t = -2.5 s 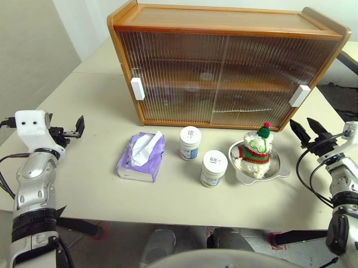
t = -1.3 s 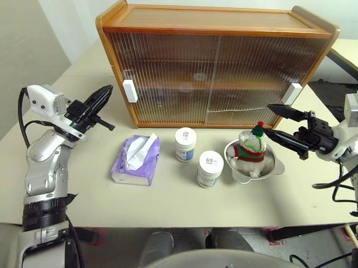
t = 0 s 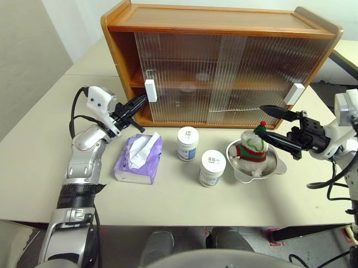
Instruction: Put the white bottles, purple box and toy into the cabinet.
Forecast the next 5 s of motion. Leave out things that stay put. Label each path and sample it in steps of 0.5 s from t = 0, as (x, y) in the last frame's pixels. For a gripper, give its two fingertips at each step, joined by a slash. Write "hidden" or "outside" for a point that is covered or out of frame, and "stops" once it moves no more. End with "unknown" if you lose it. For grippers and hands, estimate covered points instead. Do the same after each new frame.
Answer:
ribbed glass sliding door: (190, 76) (220, 77) (249, 78) (248, 78) (245, 78) (247, 79) (244, 80) (247, 80) (251, 80) (252, 80) (254, 81)
purple tissue pack: (139, 159) (139, 159) (139, 159) (136, 160) (135, 161) (136, 160) (136, 162) (134, 146) (151, 97) (165, 70) (173, 74)
left gripper: (146, 94)/(147, 97) (173, 95)/(174, 97) (201, 96)/(202, 98) (198, 99)/(202, 104) (156, 106)/(170, 122) (109, 136)/(126, 144) (128, 160)/(132, 164) (119, 136)/(121, 137) (131, 88)/(134, 90) (145, 61)/(148, 63) (160, 60)/(163, 63)
right gripper: (254, 131)/(260, 107) (253, 126)/(259, 103) (252, 120)/(257, 99) (250, 125)/(255, 104) (247, 128)/(252, 108) (246, 128)/(251, 107) (246, 131)/(249, 108) (244, 131)/(247, 109) (241, 131)/(244, 109) (238, 134)/(242, 113) (238, 135)/(242, 113)

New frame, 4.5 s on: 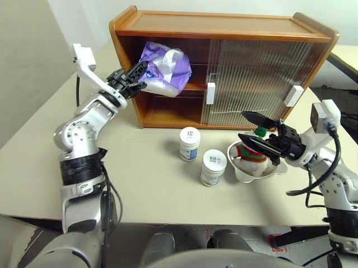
purple tissue pack: (165, 70) (173, 74) (173, 73) (173, 73) (172, 71) (171, 63) (165, 61) (164, 62) stops
left gripper: (145, 61)/(148, 63) (160, 60)/(163, 63) (145, 69)/(155, 75) (151, 82)/(158, 86) (171, 81)/(173, 82) (174, 76)/(176, 77) (165, 74)/(168, 76) (159, 93)/(168, 102) (153, 113)/(167, 128) (160, 134)/(172, 153) (175, 142)/(186, 162)

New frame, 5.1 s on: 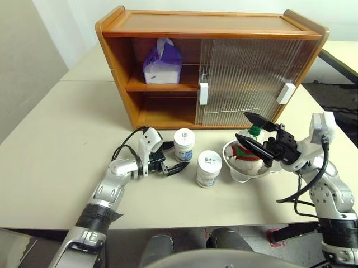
white bottle: (184, 145) (180, 141) (175, 131) (169, 109) (172, 106) (172, 106) (171, 106) (172, 106) (172, 106) (173, 106) (178, 104)
left gripper: (178, 143)/(190, 162) (177, 140)/(190, 156) (171, 131)/(186, 143) (163, 113)/(179, 118) (164, 110)/(180, 114) (163, 109)/(181, 114) (158, 111)/(183, 117) (158, 110)/(170, 114) (157, 109)/(159, 110) (155, 105)/(157, 106) (164, 104)/(167, 104)
right gripper: (235, 134)/(244, 113) (234, 133)/(243, 113) (233, 133)/(242, 112) (232, 132)/(241, 111) (232, 132)/(241, 111) (232, 132)/(241, 112) (231, 133)/(239, 112) (229, 133)/(238, 112) stops

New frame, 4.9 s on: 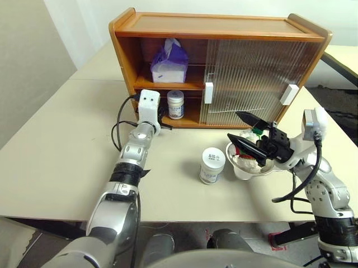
ribbed glass sliding door: (250, 80) (244, 80) (244, 80) (244, 80) (243, 79) (242, 79) (242, 79) (239, 79) (243, 79) stops
purple tissue pack: (169, 63) (163, 64) (161, 64) (162, 64) (161, 63) (159, 64) (158, 64) (156, 64) (159, 64) stops
white bottle: (176, 104) (183, 103) (187, 102) (187, 102) (187, 102) (186, 102) (186, 102) (183, 102) (186, 102) stops
white bottle: (212, 166) (208, 167) (208, 168) (208, 168) (208, 169) (207, 169) (207, 169) (182, 146) (165, 111) (163, 106) (166, 104)
left gripper: (161, 103)/(163, 104) (174, 105)/(176, 106) (177, 107)/(179, 108) (165, 124)/(173, 132) (178, 148)/(185, 173) (196, 160)/(198, 188) (208, 162)/(211, 188) (180, 145)/(189, 159) (159, 113)/(175, 119) (155, 109)/(171, 113) (157, 107)/(173, 110)
right gripper: (227, 133)/(235, 112) (228, 135)/(236, 113) (229, 137)/(236, 115) (230, 138)/(238, 116) (231, 140)/(240, 117) (234, 139)/(242, 116) (235, 138)/(244, 116) (234, 137)/(242, 114) (230, 140)/(239, 116) (228, 140)/(235, 117) (228, 142)/(234, 118)

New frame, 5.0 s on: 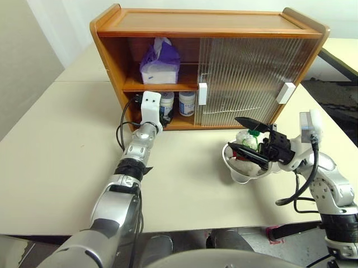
left gripper: (157, 107)/(173, 110) (156, 106)/(172, 109) (151, 106)/(176, 109) (146, 118)/(171, 123) (205, 120)/(206, 122) (222, 102)/(223, 103) (209, 94)/(211, 95) (182, 87)/(184, 87) (185, 87)/(188, 87) (203, 89)/(205, 90) (220, 90)/(222, 92)

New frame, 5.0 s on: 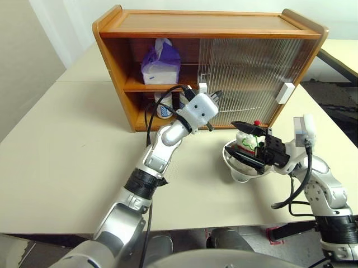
ribbed glass sliding door: (244, 80) (245, 80) (242, 80) (230, 80) (211, 79) (183, 80) (169, 80) (161, 80) (164, 80) stops
left gripper: (220, 90)/(222, 92) (211, 86)/(214, 87) (205, 86)/(207, 87) (195, 84)/(197, 86) (179, 83)/(181, 84) (154, 84)/(157, 85) (142, 84)/(144, 85) (134, 86)/(136, 87) (144, 97)/(159, 105) (150, 117)/(167, 135) (154, 114)/(173, 136)
right gripper: (224, 147)/(231, 123) (224, 147)/(231, 123) (224, 147)/(230, 123) (224, 147)/(230, 123) (224, 147)/(230, 123) (223, 146)/(229, 121) (223, 146)/(228, 121) (222, 146)/(227, 121) (231, 139)/(236, 118) (273, 111)/(276, 105) (298, 94)/(300, 92)

